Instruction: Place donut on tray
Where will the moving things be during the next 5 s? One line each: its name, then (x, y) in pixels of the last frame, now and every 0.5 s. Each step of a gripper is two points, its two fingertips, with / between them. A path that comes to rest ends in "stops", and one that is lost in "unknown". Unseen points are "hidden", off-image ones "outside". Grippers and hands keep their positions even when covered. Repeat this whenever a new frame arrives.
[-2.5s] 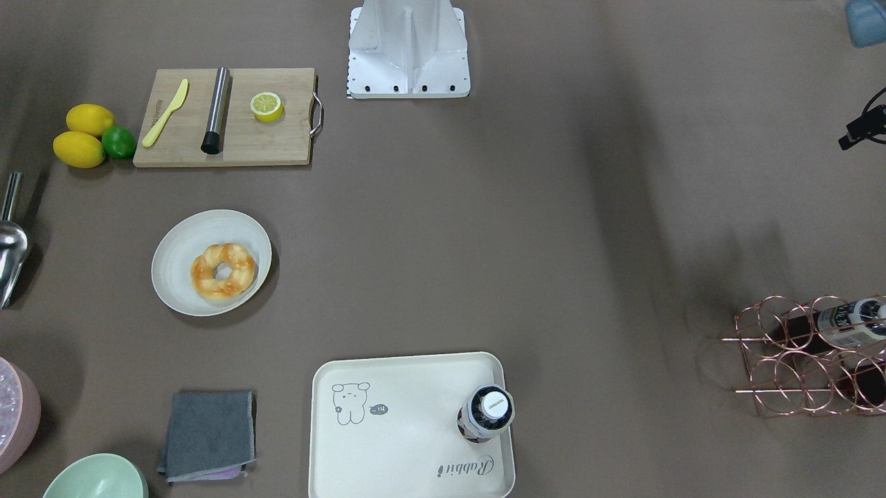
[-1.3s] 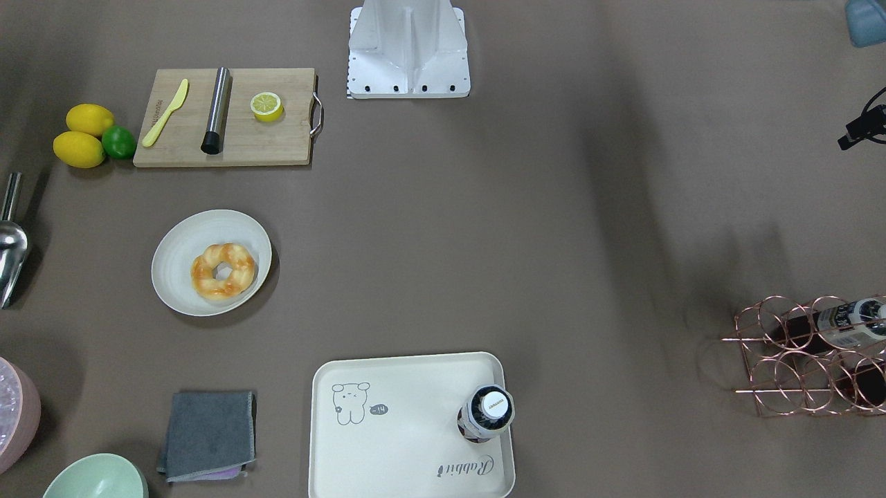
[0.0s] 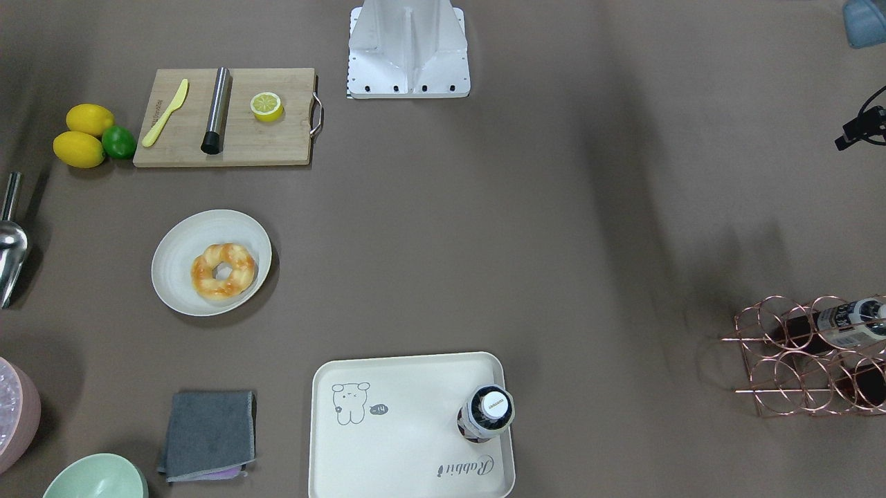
white round plate: (212, 263) (212, 263) (212, 263) (212, 263) (212, 263) (212, 263) (212, 263) (212, 263) (220, 263) (235, 270) (265, 299)
golden glazed donut: (223, 271) (223, 271) (223, 271) (223, 271) (223, 271) (223, 271) (223, 271) (223, 271) (232, 271) (248, 278) (277, 310)
robot's right gripper: outside outside outside (112, 233)/(58, 231) (162, 234)/(115, 230) (180, 244)/(144, 240) (188, 245)/(156, 240) (189, 245)/(161, 240) (184, 244)/(175, 242) (191, 239)/(190, 239) (203, 244)/(201, 244)

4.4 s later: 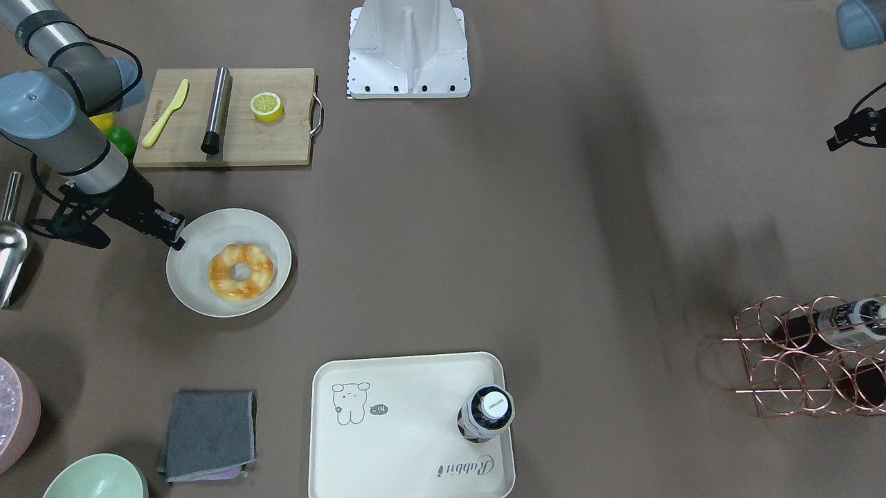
white round plate: (228, 263) (258, 292) (288, 321) (324, 362) (361, 403) (377, 420) (386, 428) (392, 433) stops
golden glazed donut: (241, 271) (270, 302) (299, 334) (334, 375) (369, 417) (384, 435) (392, 445) (397, 451) stops
robot's right gripper: (188, 241)/(186, 241) (199, 240)/(198, 240) (234, 273)/(233, 273) (293, 329)/(292, 328) (323, 354)/(322, 353) (343, 372)/(342, 371) (354, 380)/(353, 379) (363, 386)/(350, 373) (365, 391)/(328, 359) (304, 347)/(261, 318) (167, 301)/(123, 279)

